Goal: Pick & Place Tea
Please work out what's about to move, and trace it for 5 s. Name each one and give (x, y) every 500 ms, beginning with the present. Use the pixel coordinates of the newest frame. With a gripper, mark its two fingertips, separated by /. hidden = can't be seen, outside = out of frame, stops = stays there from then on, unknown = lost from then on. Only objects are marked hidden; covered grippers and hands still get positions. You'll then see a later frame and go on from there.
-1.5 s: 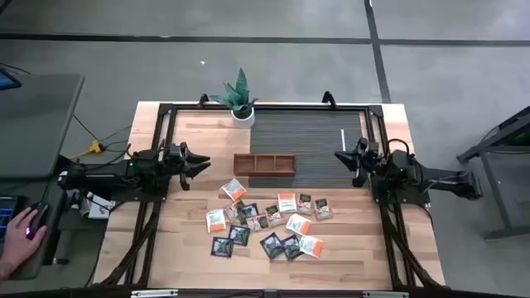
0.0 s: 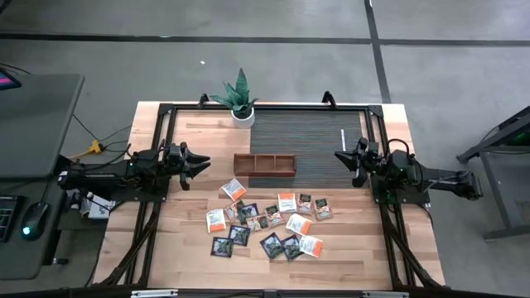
robot's left gripper: (210, 159)/(211, 164) (210, 159)/(211, 164) (209, 153)/(210, 157) (210, 157)/(210, 161) (219, 152)/(221, 155) (217, 174)/(219, 175) (217, 178)/(220, 180) (222, 184)/(226, 186) (222, 183)/(226, 185) (223, 186)/(229, 190) (224, 188)/(230, 192)

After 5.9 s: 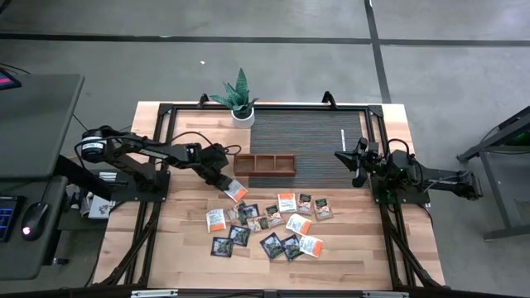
white and orange tea bag: (236, 190) (234, 186) (232, 182) (233, 175) (238, 163) (240, 154) (243, 154) (244, 157) stops
robot's left gripper: (226, 190)/(228, 192) (226, 191)/(226, 191) (224, 186)/(224, 186) (220, 170)/(220, 170) (229, 159)/(229, 159) (235, 148)/(235, 148) (237, 149)/(237, 149) (237, 153)/(237, 153) (238, 152)/(238, 152) stops

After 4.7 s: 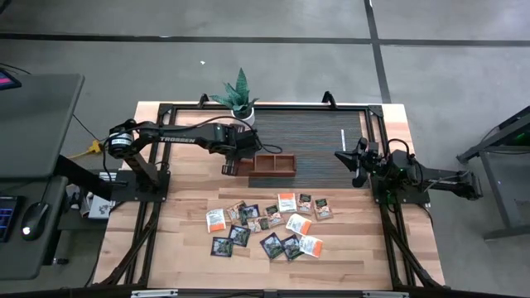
robot's left gripper: (240, 152)/(240, 152) (238, 147)/(238, 153) (226, 172)/(226, 177) (211, 196)/(212, 201) (207, 203)/(210, 212) (211, 207)/(214, 218) (211, 209)/(215, 220) (211, 214)/(215, 224) (210, 217)/(213, 224) (212, 219)/(212, 220) (211, 211)/(211, 211)

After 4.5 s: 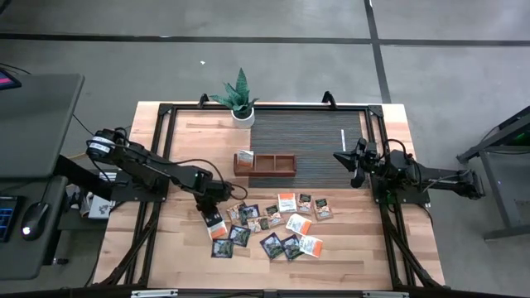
white and orange tea bag: (216, 227) (217, 210) (220, 192) (235, 172) (245, 162) (246, 157) (245, 156) (245, 156) (245, 158) (245, 160) hidden
robot's left gripper: (212, 219)/(212, 220) (211, 211)/(211, 211) (218, 189)/(218, 189) (231, 170)/(231, 170) (244, 156)/(244, 156) (242, 154)/(242, 154) (243, 152)/(243, 152) (243, 153)/(243, 153) (243, 153)/(243, 153) (243, 151)/(243, 157) (250, 152)/(251, 159)

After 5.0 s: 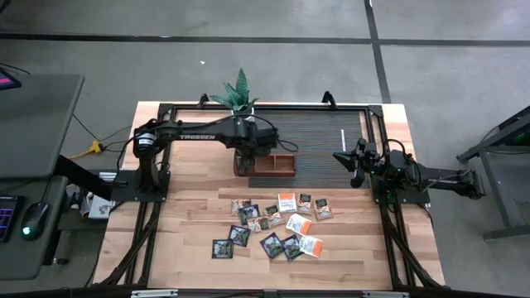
robot's left gripper: (250, 152)/(251, 159) (269, 175)/(268, 183) (278, 210)/(275, 218) (276, 206)/(272, 213) (258, 201)/(255, 208) (228, 203)/(227, 210) (213, 224)/(210, 230) (221, 233)/(220, 240) (221, 237)/(220, 244) (222, 236)/(221, 244) (221, 237)/(219, 248)

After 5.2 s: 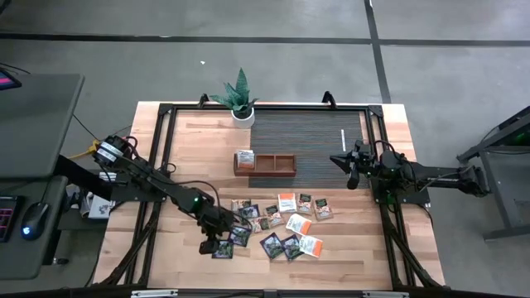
dark blue tea bag: (222, 249) (222, 249) (222, 249) (224, 248) (229, 244) (229, 241) (231, 238) (233, 236) (249, 219) (267, 195) (271, 172)
robot's left gripper: (220, 238)/(218, 252) (227, 233)/(225, 249) (225, 236)/(225, 253) (225, 233)/(225, 249) (228, 234)/(229, 244) (226, 239)/(226, 239) (225, 240)/(225, 240) (233, 239)/(233, 239) (252, 214)/(252, 214) (272, 192)/(272, 192) (278, 168)/(278, 168)

